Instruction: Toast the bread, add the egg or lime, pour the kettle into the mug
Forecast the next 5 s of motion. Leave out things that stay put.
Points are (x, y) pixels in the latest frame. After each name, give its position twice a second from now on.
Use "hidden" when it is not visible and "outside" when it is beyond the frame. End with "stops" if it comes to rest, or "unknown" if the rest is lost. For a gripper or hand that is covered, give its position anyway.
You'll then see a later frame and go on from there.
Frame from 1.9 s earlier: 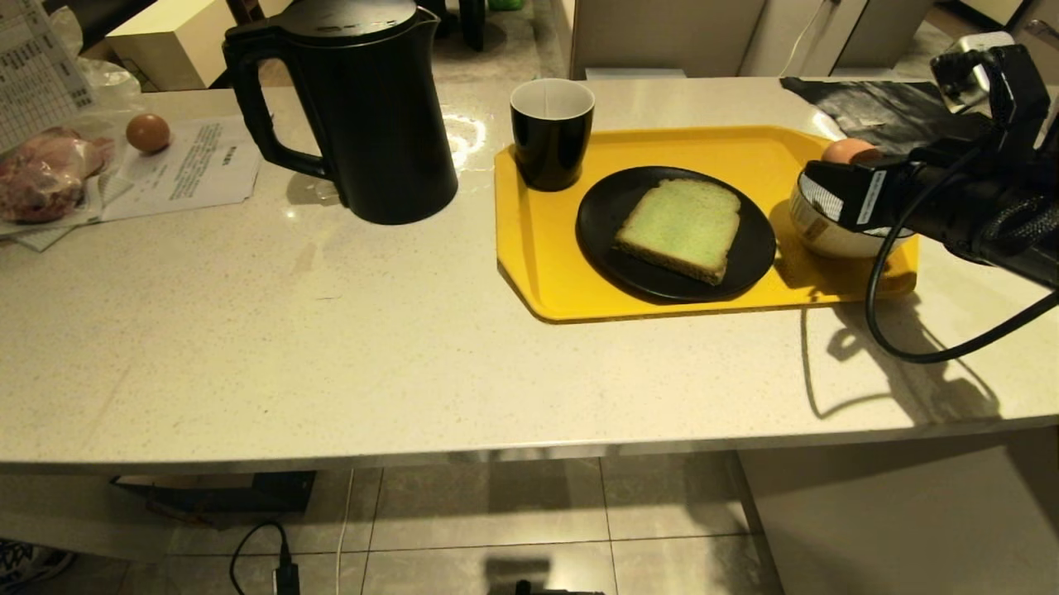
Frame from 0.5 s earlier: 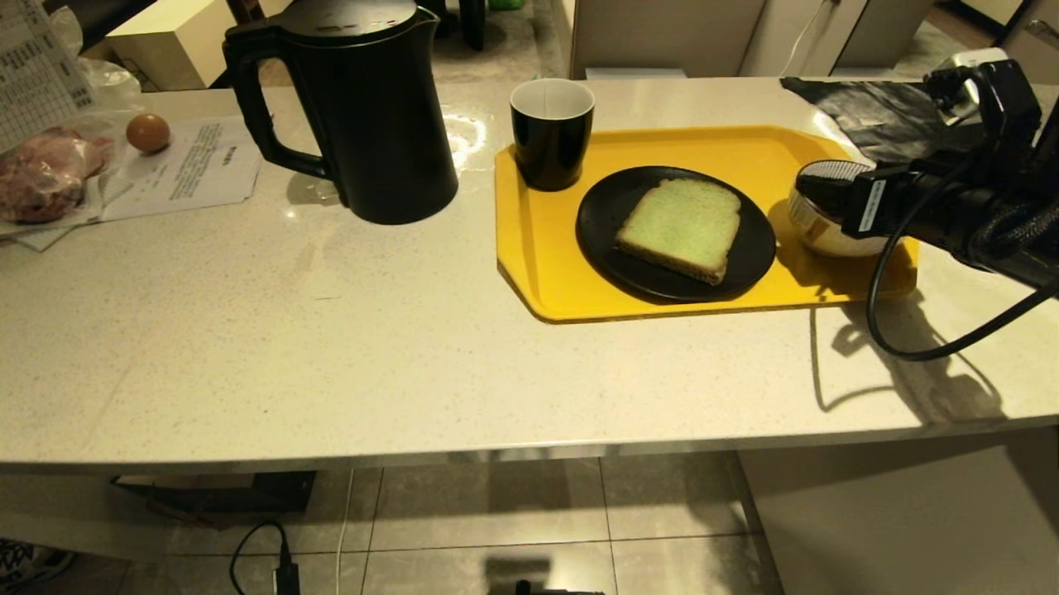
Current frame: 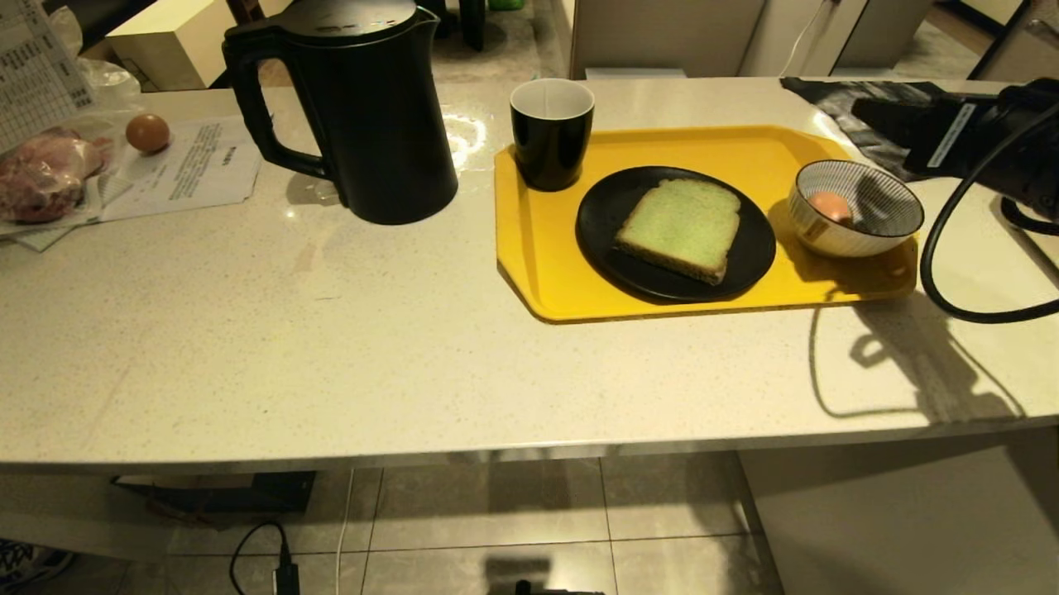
brown egg: (831, 208) (838, 211) (848, 214) (849, 215) (845, 214) (846, 215) (846, 215) (845, 216) (837, 226) (813, 259) (789, 292)
black electric kettle: (362, 109) (362, 109) (362, 109) (362, 109) (362, 109) (362, 109) (362, 109) (363, 110) (367, 121) (381, 161) (395, 201)
black mug with white interior: (551, 134) (551, 134) (551, 135) (551, 136) (551, 136) (551, 136) (551, 136) (551, 136) (549, 147) (548, 182) (546, 217)
robot's right gripper: (896, 106) (1022, 103) outside outside outside outside stops

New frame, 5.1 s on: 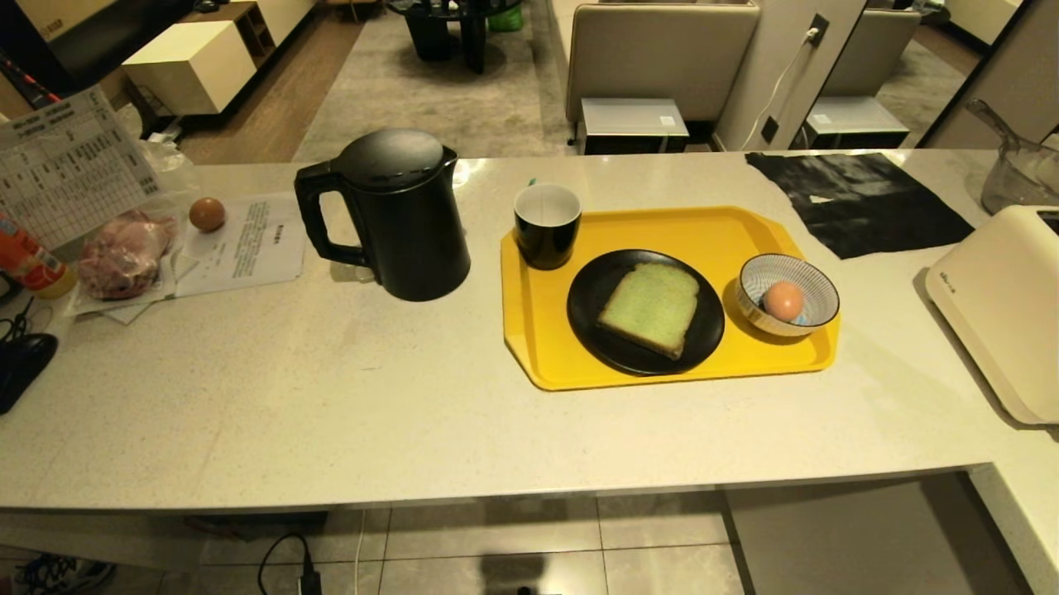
brown egg: (783, 301) (779, 305) (779, 312) (805, 360) (830, 407) (841, 427) stops
black electric kettle: (399, 212) (399, 217) (397, 225) (383, 263) (368, 301) (362, 316) stops
black mug with white interior: (546, 226) (546, 230) (546, 238) (549, 272) (552, 307) (553, 321) stops
robot's left gripper: outside outside outside outside outside outside outside (96, 436) (151, 414) (170, 368) (213, 335)

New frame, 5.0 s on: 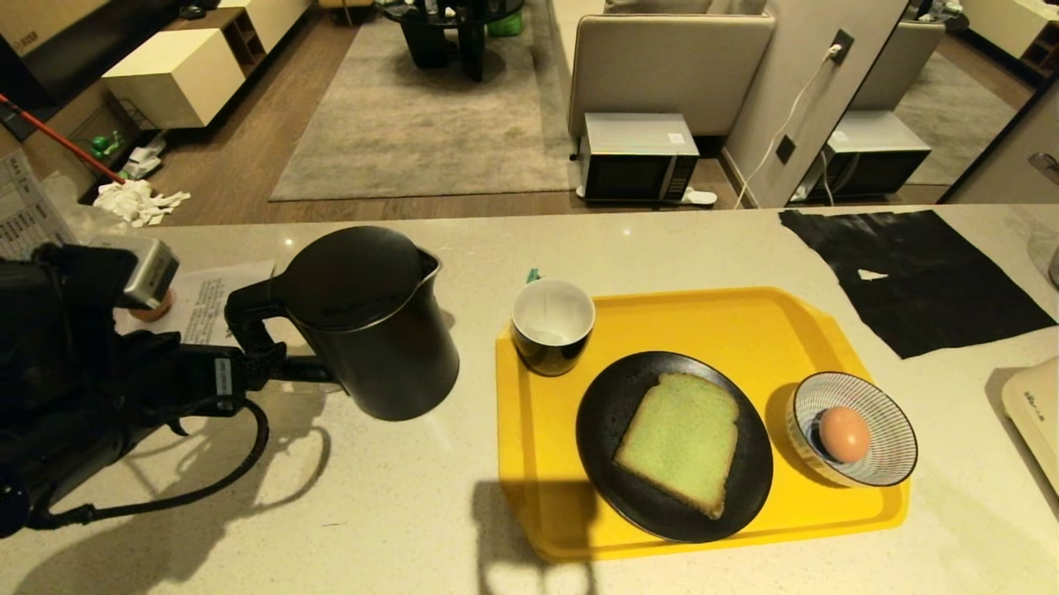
black electric kettle: (359, 321) (359, 321) (359, 321) (359, 321) (359, 320) (360, 319) (360, 317) (353, 315) (342, 288) (348, 241) (370, 247)
robot's left gripper: (213, 335) (229, 336) (205, 328) (214, 315) (233, 306) (245, 300) (256, 297) (258, 277) (232, 185) (247, 138) (302, 132)

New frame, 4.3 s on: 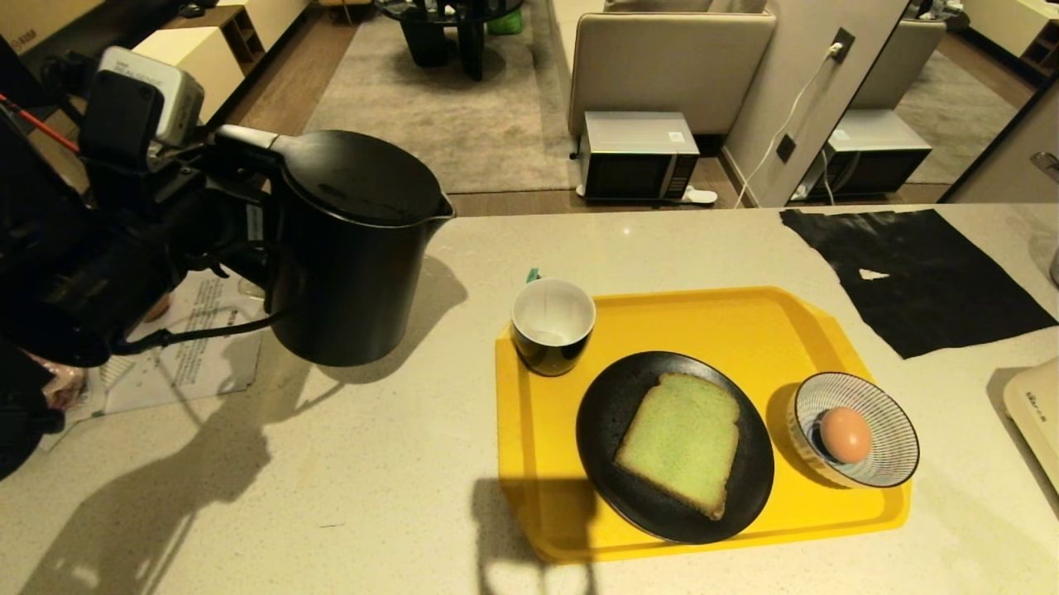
black electric kettle: (341, 240) (363, 245) (385, 250) (407, 253) (429, 244) (451, 237) (462, 241) (459, 231) (453, 212) (467, 208) (473, 208)
robot's left gripper: (237, 147) (278, 138) (339, 134) (357, 136) (398, 127) (435, 128) (446, 137) (442, 129) (443, 92) (464, 90) (472, 91)

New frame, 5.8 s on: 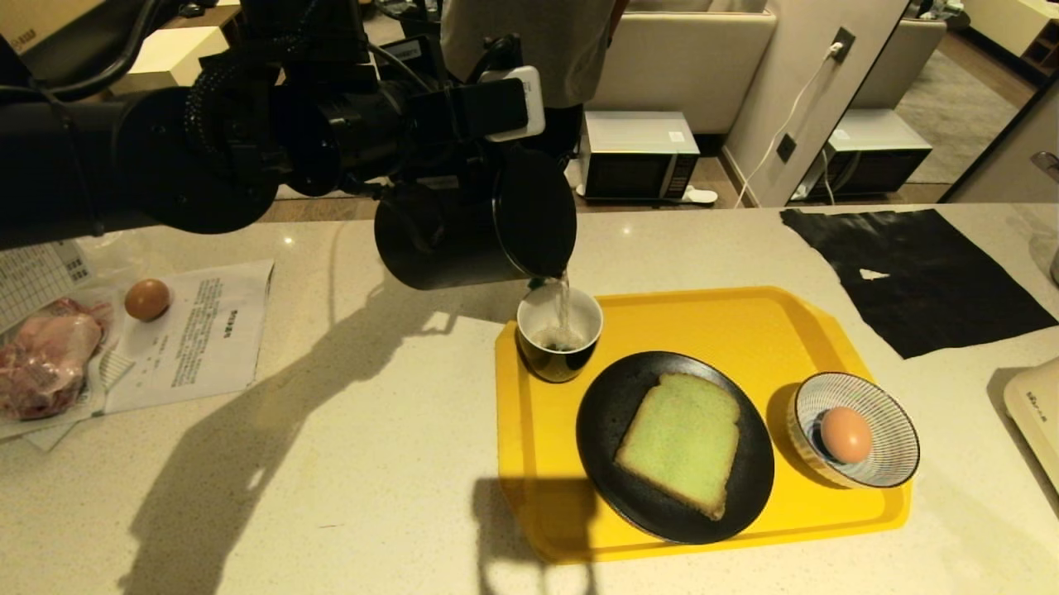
black electric kettle: (475, 208) (476, 208) (473, 198) (469, 185) (466, 172) (468, 152) (472, 114) (413, 157) (405, 226) (401, 277) (391, 287)
robot's left gripper: (475, 91) (477, 91) (477, 92) (475, 93) (454, 46) (427, 13) (377, 13) (312, 81) (298, 169) (309, 235) (294, 265)

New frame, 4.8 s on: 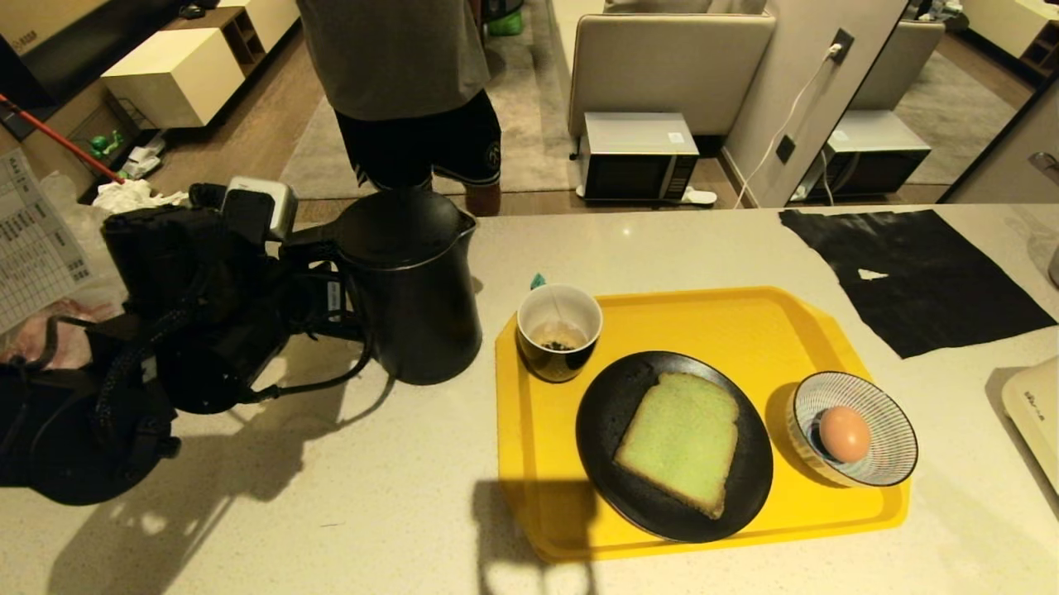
black electric kettle: (400, 284) (377, 290) (375, 294) stops
robot's left gripper: (305, 256) (278, 272) (262, 285) (270, 298) (245, 320) (198, 363) (13, 443) outside outside stops

